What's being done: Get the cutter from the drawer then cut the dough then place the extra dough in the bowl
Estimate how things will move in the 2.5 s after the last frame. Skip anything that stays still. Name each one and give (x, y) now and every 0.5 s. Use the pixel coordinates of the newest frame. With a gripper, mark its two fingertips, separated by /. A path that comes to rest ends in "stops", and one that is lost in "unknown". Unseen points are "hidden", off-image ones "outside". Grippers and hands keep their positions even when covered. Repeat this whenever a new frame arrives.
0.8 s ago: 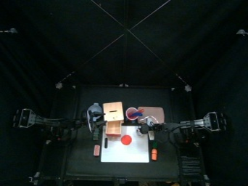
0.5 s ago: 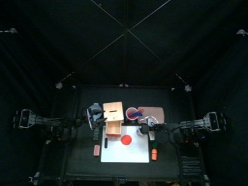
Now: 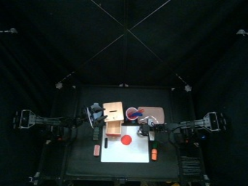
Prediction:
wooden drawer with red front: (114, 128) (114, 128) (114, 128) (114, 128) (113, 126) (112, 123)
left gripper: (108, 116)/(106, 109) (109, 106)/(103, 100) (110, 103)/(102, 99) (114, 104)/(105, 101) stops
right gripper: (140, 129)/(140, 133) (130, 134)/(131, 141) (123, 139)/(125, 147) (118, 138)/(120, 145) (116, 134)/(118, 141) (115, 130)/(117, 137)

